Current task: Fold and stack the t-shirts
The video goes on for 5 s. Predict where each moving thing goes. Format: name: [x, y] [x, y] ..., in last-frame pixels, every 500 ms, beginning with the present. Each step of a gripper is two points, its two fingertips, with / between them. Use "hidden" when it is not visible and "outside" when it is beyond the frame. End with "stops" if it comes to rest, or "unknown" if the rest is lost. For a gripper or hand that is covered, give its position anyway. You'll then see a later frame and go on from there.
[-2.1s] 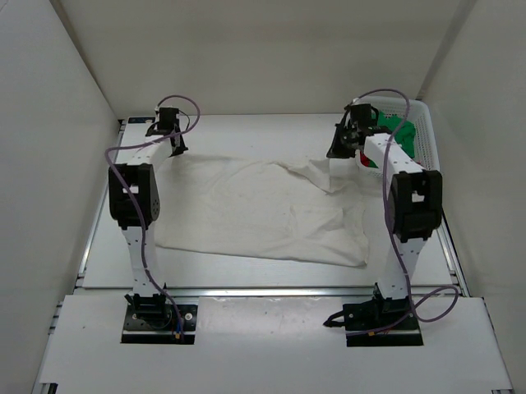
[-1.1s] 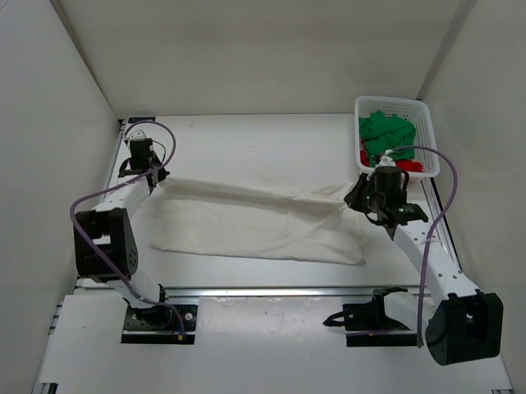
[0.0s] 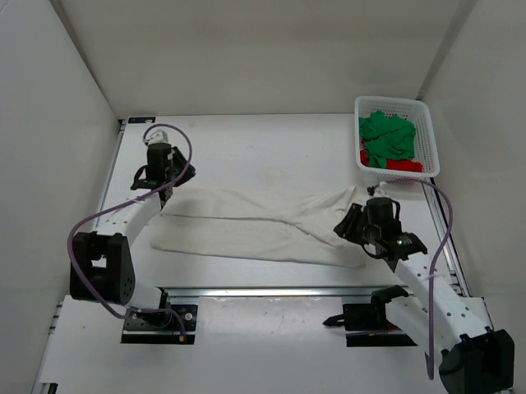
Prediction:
white t-shirt: [261, 225] [261, 225] [261, 225] [261, 225] [261, 225] [261, 225] [261, 225] [261, 225] [261, 224] [259, 220] [233, 183]
robot's left gripper: [186, 172]/[192, 168] [238, 194]/[244, 193] [241, 198]/[246, 197] [242, 199]/[248, 198] [244, 198]/[250, 197] [270, 196]/[276, 196] [262, 196]/[268, 195] [250, 193]/[255, 192] [251, 186]/[256, 185] [244, 198]/[248, 197] [234, 195]/[239, 195]
robot's right gripper: [335, 230]/[342, 232] [302, 207]/[311, 207] [301, 211]/[302, 211] [292, 236]/[294, 236] [301, 223]/[305, 223] [348, 200]/[355, 204] [344, 205]/[347, 208] [351, 210]/[352, 211] [344, 199]/[347, 201] [298, 209]/[299, 210] [260, 139]/[269, 141]

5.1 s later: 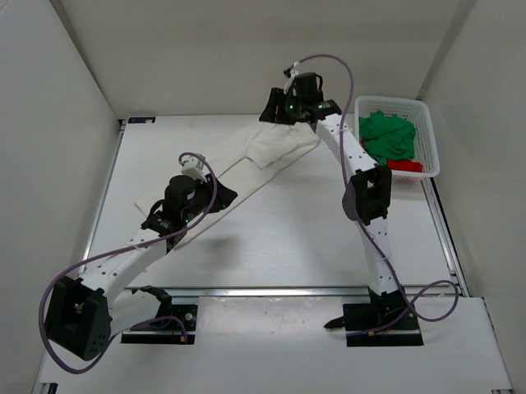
white t-shirt: [230, 178] [232, 174] [233, 172] [257, 184] [277, 195] [277, 195] [277, 195] [278, 187] [279, 180] [280, 174] [280, 174]
robot's left gripper: [230, 194]/[236, 193] [211, 192]/[217, 190] [211, 196]/[217, 194] [229, 210]/[236, 209] [221, 232]/[232, 232] [215, 252]/[229, 253] [226, 258]/[226, 258] [228, 247]/[228, 247] [248, 179]/[248, 179] [245, 172]/[246, 171] [247, 192]/[250, 192]
robot's right gripper: [259, 121]/[269, 123] [248, 214]/[255, 213] [225, 209]/[229, 209] [287, 216]/[290, 217] [296, 252]/[304, 253] [293, 272]/[302, 272] [295, 276]/[296, 276] [296, 255]/[298, 256] [314, 199]/[316, 200] [312, 184]/[314, 185] [311, 180]/[314, 181]

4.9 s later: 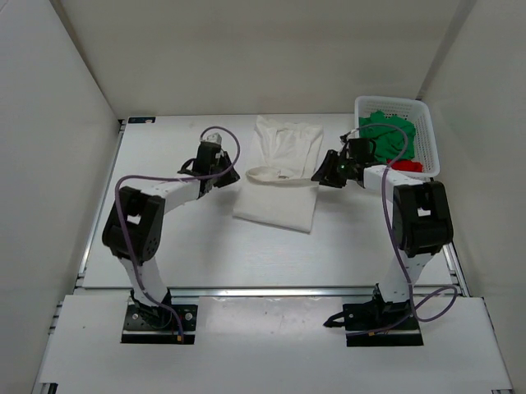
white t-shirt: [280, 174] [280, 176] [276, 185] [276, 185] [276, 187] [275, 189] [276, 194] [279, 181] [279, 175] [276, 172] [273, 171]
robot's left gripper: [235, 178]/[239, 177] [242, 211]/[245, 210] [235, 222]/[242, 220] [226, 234]/[241, 232] [234, 234]/[242, 234] [236, 240]/[236, 240] [236, 212]/[236, 212] [245, 155]/[245, 155] [232, 143]/[238, 140] [260, 161]/[265, 159] [235, 159]/[243, 155]
robot's right gripper: [312, 179]/[319, 182] [287, 188]/[289, 189] [287, 189]/[289, 189] [303, 209]/[314, 211] [308, 236]/[313, 238] [306, 244]/[308, 244] [309, 222]/[310, 222] [312, 157]/[314, 158] [307, 143]/[315, 146] [302, 164]/[303, 165] [301, 169]/[302, 170]

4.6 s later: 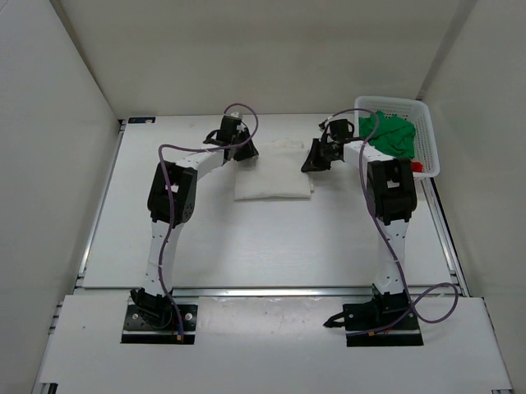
white t-shirt: [274, 170] [273, 172] [273, 172] [273, 166] [198, 157] [158, 149] [155, 144] stops
robot's left gripper: [251, 156]/[257, 154] [230, 154]/[240, 150] [223, 178]/[238, 173] [251, 162]/[251, 162] [152, 161]/[152, 161] [142, 175]/[142, 175] [138, 168]/[142, 149] [161, 158]/[174, 142] [233, 179]/[255, 177] [246, 174]/[265, 175] [237, 177]/[259, 181]
robot's right gripper: [302, 169]/[303, 170] [298, 169]/[301, 170] [280, 165]/[292, 167] [282, 171]/[293, 173] [279, 175]/[289, 177] [266, 186]/[275, 186] [262, 190]/[279, 191] [259, 189]/[279, 189] [275, 180]/[299, 181] [313, 148]/[342, 150] [309, 174]/[337, 173]

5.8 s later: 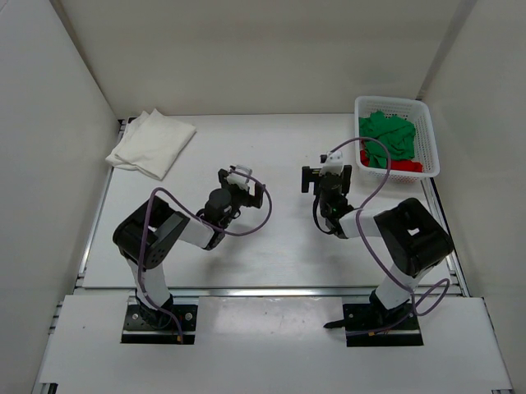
green t-shirt: [387, 138] [387, 138] [387, 138] [387, 138] [387, 138] [387, 138] [387, 138] [386, 139] [387, 120] [303, 143] [265, 190]
robot's left gripper: [242, 174]/[264, 184] [239, 169]/[261, 173] [238, 172]/[260, 175] [237, 170]/[260, 171] [266, 173]/[266, 173] [263, 197]/[267, 198] [264, 199]/[268, 200] [263, 199]/[267, 200] [258, 197]/[263, 197] [238, 175]/[242, 174] [218, 177]/[224, 176]
robot's right gripper: [309, 174]/[338, 174] [314, 179]/[343, 179] [306, 180]/[335, 178] [300, 166]/[326, 164] [377, 107]/[382, 108] [383, 127]/[396, 132] [383, 125]/[394, 130] [388, 127]/[389, 128] [395, 71]/[397, 71] [303, 38]/[307, 37] [307, 117]/[309, 116]

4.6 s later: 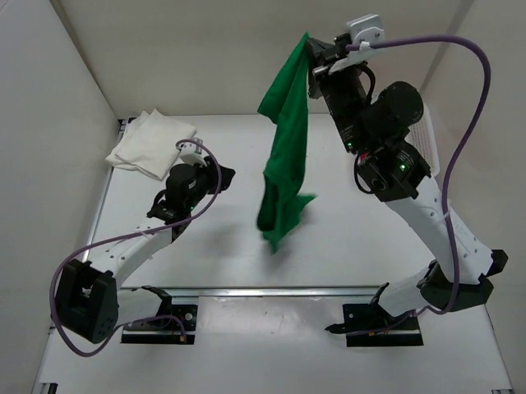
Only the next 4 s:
green t-shirt: [286, 148] [260, 199] [270, 202] [270, 202] [270, 202] [270, 202] [270, 201] [270, 201] [263, 196]
robot's left gripper: [229, 171]/[234, 171] [220, 180]/[225, 179] [204, 191]/[210, 188] [197, 206]/[204, 202] [201, 203]/[207, 199] [206, 199]/[206, 199] [205, 196]/[205, 196] [206, 196]/[206, 196] [203, 191]/[203, 191]
robot's right gripper: [305, 40]/[309, 38] [331, 131]/[335, 130] [271, 154]/[274, 154] [234, 204]/[248, 200] [237, 203]/[251, 202] [246, 198]/[248, 198] [240, 195]/[255, 193] [241, 195]/[252, 192] [270, 181]/[272, 181]

